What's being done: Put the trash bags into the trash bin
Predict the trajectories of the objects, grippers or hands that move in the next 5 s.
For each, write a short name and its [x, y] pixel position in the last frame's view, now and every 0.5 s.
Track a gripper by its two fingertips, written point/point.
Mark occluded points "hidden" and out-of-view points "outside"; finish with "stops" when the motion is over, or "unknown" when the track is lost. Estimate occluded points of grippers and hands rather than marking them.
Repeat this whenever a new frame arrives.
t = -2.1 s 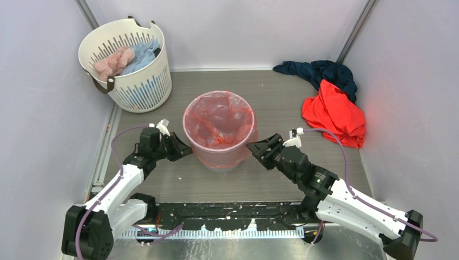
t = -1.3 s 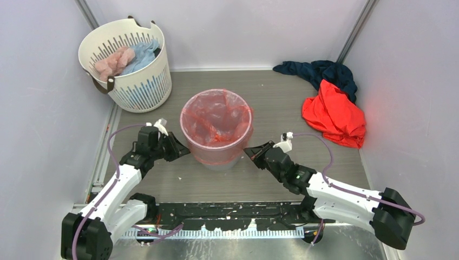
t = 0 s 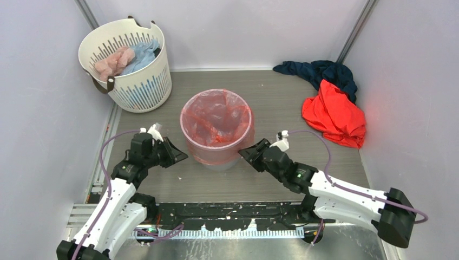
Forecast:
robot's left gripper: [185, 156]/[187, 155] [187, 152]/[188, 151] [187, 151]/[188, 150] [186, 154]/[187, 153] [188, 154]/[190, 152] [187, 153]/[190, 151] [188, 149]/[191, 147] [189, 148]/[190, 147] [189, 154]/[190, 154] [186, 153]/[188, 151] [176, 139]/[182, 137]
robot's right gripper: [240, 151]/[245, 157] [231, 154]/[236, 158] [229, 154]/[233, 158] [235, 156]/[239, 160] [241, 155]/[246, 159] [241, 155]/[246, 159] [242, 155]/[247, 160] [243, 156]/[248, 160] [243, 157]/[249, 162] [242, 136]/[253, 140] [218, 100]/[219, 100]

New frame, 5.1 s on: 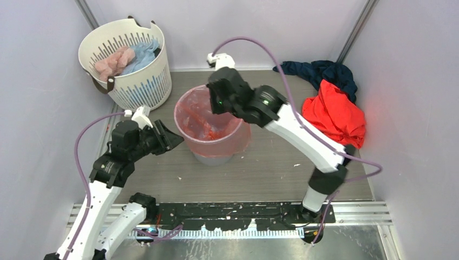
translucent white trash bin: [210, 125] [210, 125] [211, 123] [216, 126] [223, 129] stops
red plastic trash bag: [212, 121] [212, 121] [212, 120] [218, 122] [225, 126] stops
robot's left gripper: [176, 140]/[183, 138] [165, 148]/[183, 142] [168, 154]/[186, 147] [174, 151]/[191, 144] [176, 144]/[192, 136] [186, 146]/[195, 140] [188, 145]/[197, 139] [185, 149]/[193, 144] [180, 151]/[191, 145] [178, 151]/[190, 145] [177, 147]/[189, 142]
robot's right gripper: [213, 101]/[213, 101] [209, 125]/[209, 125] [226, 151]/[226, 151] [236, 157]/[236, 157] [238, 160]/[238, 160] [236, 161]/[236, 161] [234, 163]/[234, 163] [235, 169]/[235, 169] stops

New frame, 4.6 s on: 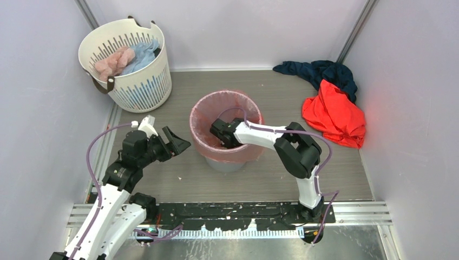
robot's left gripper: [177, 148]/[189, 143] [177, 148]/[189, 142] [177, 148]/[189, 142] [176, 146]/[188, 140] [171, 138]/[186, 133] [164, 145]/[181, 139] [168, 151]/[183, 143] [170, 149]/[185, 140] [173, 145]/[188, 138] [173, 136]/[189, 131] [167, 132]/[186, 128]
robot's right gripper: [235, 169]/[235, 169] [235, 170]/[235, 170] [236, 169]/[241, 167] [235, 153]/[243, 149] [238, 130]/[257, 126] [275, 146]/[293, 143] [294, 173]/[308, 169] [304, 180]/[317, 176] [296, 173]/[313, 173] [290, 158]/[310, 164] [275, 141]/[285, 145]

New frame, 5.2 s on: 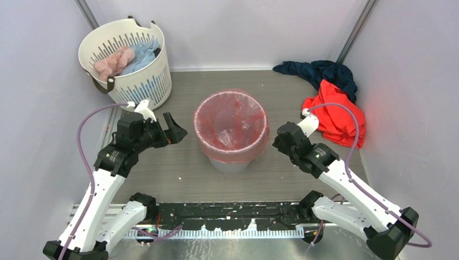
translucent white trash bin: [230, 132] [230, 132] [228, 131] [223, 130] [221, 130] [220, 130] [221, 128] [228, 127] [232, 126] stops
red plastic trash bag: [231, 128] [231, 128] [228, 127] [223, 126] [222, 126] [220, 126] [221, 125] [228, 123] [233, 122] stops
robot's left gripper: [167, 135]/[186, 131] [170, 140]/[189, 136] [168, 142]/[187, 138] [165, 140]/[185, 136] [162, 136]/[181, 130] [168, 145]/[187, 139] [177, 143]/[195, 137] [186, 138]/[203, 132] [182, 130]/[199, 124] [177, 109]/[195, 106] [190, 119]/[208, 118]
robot's right gripper: [276, 139]/[284, 143] [271, 144]/[279, 148] [253, 140]/[260, 143] [276, 138]/[285, 142] [267, 146]/[277, 150] [249, 138]/[260, 141] [249, 138]/[261, 142] [259, 141]/[270, 144] [279, 129]/[296, 135] [256, 109]/[278, 109] [252, 114]/[273, 114]

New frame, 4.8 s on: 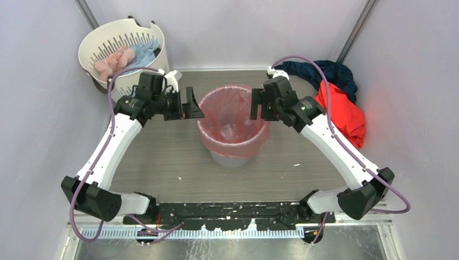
translucent white trash bin: [232, 126] [232, 126] [232, 128] [229, 130] [222, 132] [218, 133] [220, 130] [232, 122] [240, 117] [232, 123] [232, 127]
red plastic trash bag: [233, 122] [233, 122] [232, 124] [229, 127] [223, 131] [219, 134] [223, 129] [233, 121] [241, 115] [233, 121] [233, 123]
robot's left gripper: [186, 117]/[204, 115] [195, 116]/[213, 116] [203, 121]/[209, 122] [203, 123]/[205, 123] [193, 132]/[195, 132] [189, 126]/[191, 128] [191, 120]/[193, 121] [207, 110]/[209, 111] [210, 115]/[212, 116] [205, 122]/[206, 122] [204, 119]/[215, 120]
robot's right gripper: [252, 113]/[274, 113] [253, 118]/[274, 118] [258, 124]/[267, 124] [260, 126]/[262, 126] [254, 132]/[257, 131] [249, 135]/[252, 134] [251, 134]/[254, 134] [276, 112]/[279, 112] [274, 113]/[277, 113] [261, 119]/[264, 119] [251, 122]/[263, 123]

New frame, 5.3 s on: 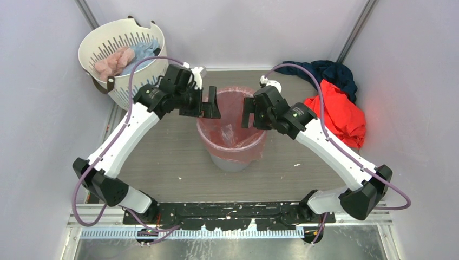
translucent white trash bin: [232, 129] [232, 129] [232, 129] [230, 126] [229, 117] [230, 110] [230, 106] stops
red plastic trash bag: [232, 125] [233, 126] [233, 126] [231, 122] [229, 113] [230, 106] [230, 102] stops
robot's left gripper: [200, 114]/[220, 116] [178, 102]/[199, 107] [170, 148]/[188, 152] [184, 161]/[199, 159] [194, 149]/[210, 144] [190, 132]/[206, 127] [160, 136]/[180, 131] [153, 144]/[174, 143] [148, 142]/[167, 138] [150, 128]/[169, 126] [151, 127]/[170, 126]
robot's right gripper: [244, 122]/[267, 123] [263, 108]/[286, 111] [265, 150]/[285, 152] [243, 159]/[257, 166] [234, 147]/[245, 155] [230, 132]/[244, 140] [270, 138]/[288, 143] [295, 133]/[317, 140] [296, 130]/[317, 136] [308, 125]/[326, 135] [300, 126]/[318, 133]

